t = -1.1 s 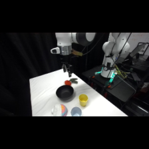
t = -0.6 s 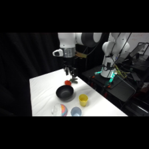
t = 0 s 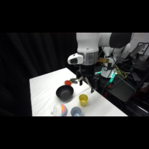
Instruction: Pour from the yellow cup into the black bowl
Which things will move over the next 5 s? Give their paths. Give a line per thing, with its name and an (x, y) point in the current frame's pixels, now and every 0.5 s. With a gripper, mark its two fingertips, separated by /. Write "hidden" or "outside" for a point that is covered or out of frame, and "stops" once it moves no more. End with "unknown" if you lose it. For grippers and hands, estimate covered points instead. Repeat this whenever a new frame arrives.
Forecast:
yellow cup: (83, 100) (83, 100) (83, 100) (84, 100) (84, 101) (82, 100) (79, 92) (68, 89) (65, 89) (65, 88) (67, 86)
gripper: (81, 85)/(92, 92) (84, 90)/(93, 98) (85, 96)/(93, 104) (86, 100)/(93, 109) (86, 104)/(89, 108) (84, 104)/(85, 104) (81, 95)/(82, 96) (71, 89)/(72, 89) (66, 89)/(67, 89) (69, 87)/(70, 87) (73, 81)/(73, 81)

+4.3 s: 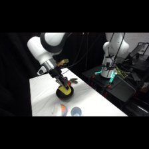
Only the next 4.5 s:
yellow cup: (65, 90) (66, 87) (68, 85) (69, 84) (72, 90) (77, 95) (78, 97) (80, 100) (81, 102) (82, 103)
gripper: (68, 89)/(68, 89) (71, 84)/(72, 83) (74, 78)/(74, 78) (69, 81)/(70, 81) (71, 86)/(72, 86) (81, 95)/(82, 95) (85, 95)/(85, 95) (83, 100)/(83, 101) (84, 106)/(85, 107) (84, 106)/(85, 107)

